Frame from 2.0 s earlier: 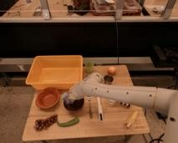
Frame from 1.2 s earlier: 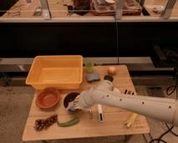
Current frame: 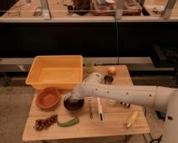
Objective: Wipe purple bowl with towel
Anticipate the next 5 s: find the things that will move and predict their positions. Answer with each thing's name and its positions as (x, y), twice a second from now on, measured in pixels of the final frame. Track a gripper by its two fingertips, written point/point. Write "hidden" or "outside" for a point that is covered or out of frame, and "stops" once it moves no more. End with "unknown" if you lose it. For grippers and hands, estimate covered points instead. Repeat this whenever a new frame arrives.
blue-grey towel: (70, 98) (67, 102) (70, 106) (74, 105) (72, 99) (68, 98) (70, 105) (72, 103) (72, 103) (71, 105) (70, 106)
robot's right gripper: (73, 94)/(73, 93) (68, 96)/(68, 95) (71, 104)/(71, 103) (77, 102)/(77, 101) (75, 95)/(75, 94) (69, 95)/(69, 94) (72, 102)/(72, 101) (75, 102)/(75, 100) (74, 94)/(74, 93) (67, 95)/(67, 94) (69, 101)/(69, 100)

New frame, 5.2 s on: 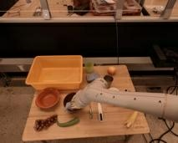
blue-grey towel: (70, 107) (71, 102) (72, 98) (69, 98) (71, 101) (75, 104) (74, 100) (70, 98) (69, 100) (70, 105) (74, 104)
robot's right gripper: (71, 104)/(71, 102) (77, 99)/(77, 98) (75, 93)/(75, 92) (70, 94)/(70, 93) (71, 99)/(71, 98) (78, 100)/(78, 99) (76, 95)/(76, 94) (72, 93)/(72, 92) (69, 95)/(69, 94) (72, 102)/(72, 101) (77, 101)/(77, 100)

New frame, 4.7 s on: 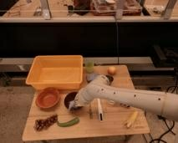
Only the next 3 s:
blue-grey towel: (72, 106) (75, 102) (70, 98) (68, 102) (71, 106) (74, 102) (70, 98)
robot's right gripper: (75, 102)/(75, 101) (78, 98)/(77, 97) (73, 94)/(73, 93) (68, 97)/(68, 96) (73, 104)/(73, 103) (77, 97)/(77, 96) (73, 92)/(73, 91)

